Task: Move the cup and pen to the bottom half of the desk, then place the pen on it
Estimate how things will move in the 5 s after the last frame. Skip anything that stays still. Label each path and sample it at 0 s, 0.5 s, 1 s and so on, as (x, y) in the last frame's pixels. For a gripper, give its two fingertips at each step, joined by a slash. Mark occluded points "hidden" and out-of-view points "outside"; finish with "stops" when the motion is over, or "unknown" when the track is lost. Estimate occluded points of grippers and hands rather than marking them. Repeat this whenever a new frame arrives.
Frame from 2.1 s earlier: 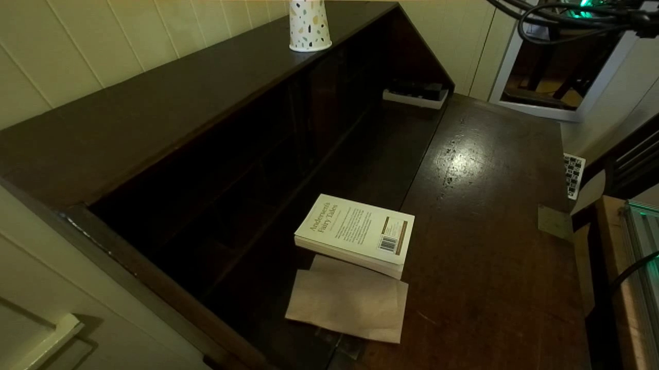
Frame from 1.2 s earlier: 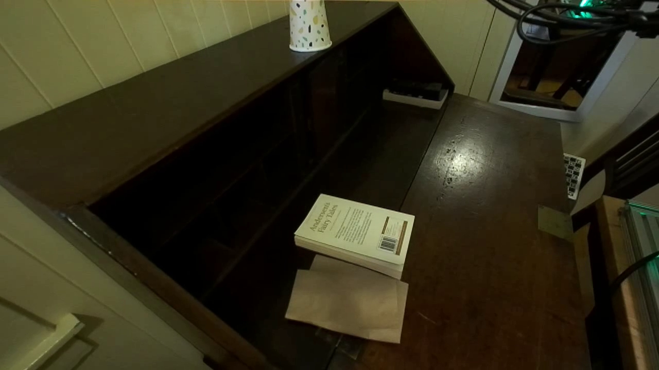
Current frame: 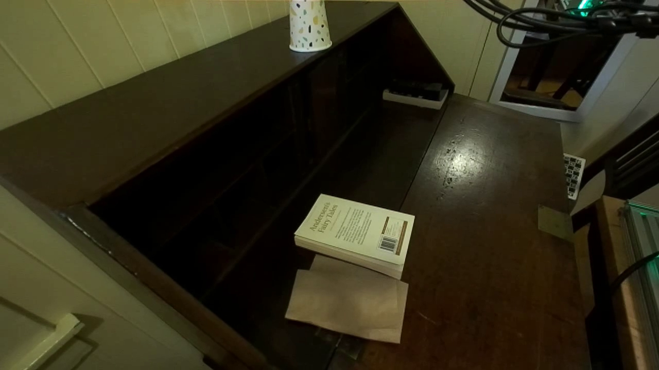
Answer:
grey marker pen with black cap: hidden hidden hidden hidden hidden hidden hidden (366, 5) (355, 2) (347, 10) (344, 22)
gripper: outside outside outside outside outside outside outside (370, 9)/(367, 10) (357, 4)/(354, 5) (349, 13)/(346, 13) (347, 15)/(341, 16)

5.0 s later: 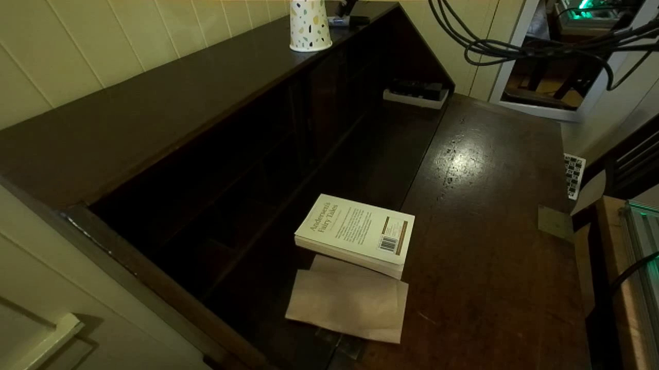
gripper: (347, 15)/(341, 16) outside outside outside outside outside outside outside outside outside outside

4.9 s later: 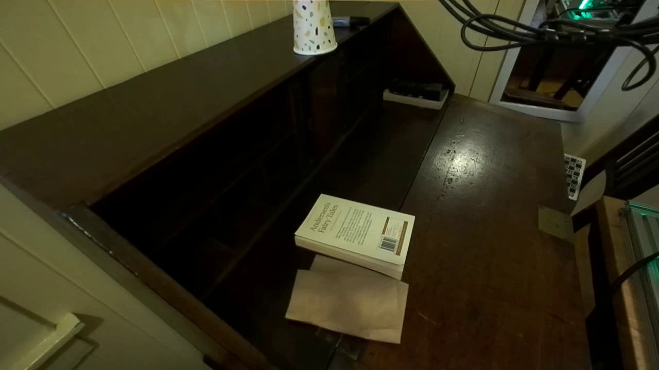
speckled paper cup: (313, 21) (331, 23) (356, 33) (378, 56) (379, 82) (367, 102) (364, 124) (361, 145) (362, 151) (363, 154) (364, 156)
gripper: outside outside outside (379, 23)/(381, 27) (379, 52)/(380, 58) (368, 75)/(368, 81) (363, 99)/(363, 107) (359, 120)/(355, 130) (361, 126)/(355, 136) (363, 121)/(355, 135) (363, 107)/(353, 123)

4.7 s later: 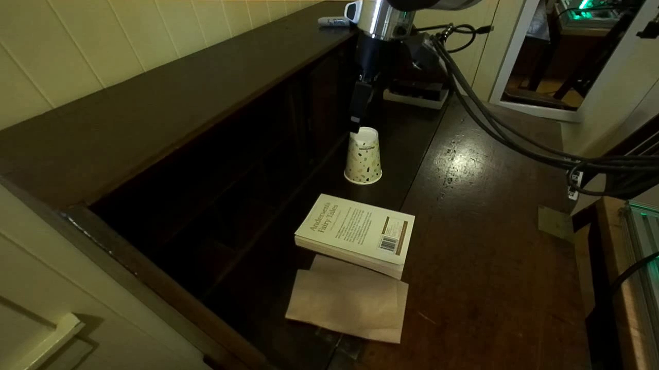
gripper: (364, 115)/(354, 131) (365, 88)/(355, 104) (380, 25)/(370, 41) outside outside outside/(347, 1) (360, 1)/(340, 11) (351, 15)/(338, 21) (348, 24)/(344, 26) (352, 24)/(348, 26) (355, 29)/(351, 31)

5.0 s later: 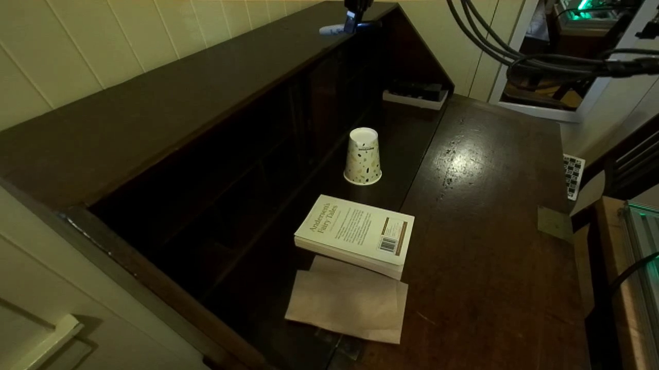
grey marker pen with black cap: (348, 28) (356, 43) (363, 55) (364, 56) (364, 63) (364, 79) (364, 95) (365, 110) (367, 124) (367, 127) (367, 131)
gripper: (355, 29)/(351, 31) (359, 43)/(354, 45) (366, 55)/(360, 58) (367, 56)/(361, 58) (365, 63)/(359, 65) (360, 84)/(354, 87) (366, 93)/(358, 96) (367, 110)/(360, 113) (369, 124)/(362, 127) stops

